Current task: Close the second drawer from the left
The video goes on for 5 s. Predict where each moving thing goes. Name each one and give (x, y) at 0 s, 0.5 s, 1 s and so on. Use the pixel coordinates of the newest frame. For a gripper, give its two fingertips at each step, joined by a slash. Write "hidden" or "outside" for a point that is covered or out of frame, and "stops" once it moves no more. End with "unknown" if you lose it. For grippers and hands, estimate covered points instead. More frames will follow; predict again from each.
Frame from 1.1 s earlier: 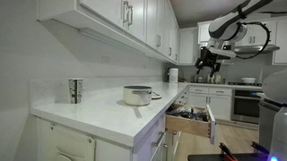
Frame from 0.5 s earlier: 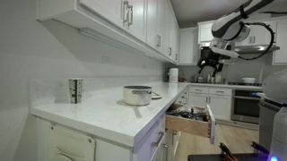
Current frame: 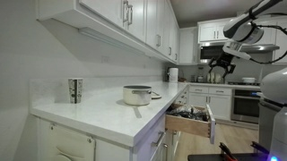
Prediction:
gripper: (222, 78)/(210, 73) (234, 83)/(222, 77) (244, 91)/(231, 85) (250, 102)/(236, 96) (252, 112)/(246, 109) (245, 117)/(245, 117) (237, 118)/(237, 118) (230, 116)/(230, 116) (225, 117)/(225, 117) (220, 119)/(220, 119) (217, 119)/(217, 119)

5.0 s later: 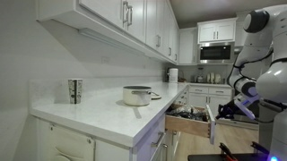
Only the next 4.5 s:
wooden drawer with white front: (189, 122) (185, 121) (181, 120) (176, 120) (167, 118) (158, 117) (153, 116) stops
gripper: (217, 119)/(217, 119) (211, 117)/(211, 117) (205, 119)/(205, 119) (200, 120)/(200, 120) (189, 117)/(189, 117) (176, 116)/(176, 116) (170, 118)/(170, 118) (170, 120)/(169, 120) (182, 121)/(176, 120) (213, 129)/(204, 131)

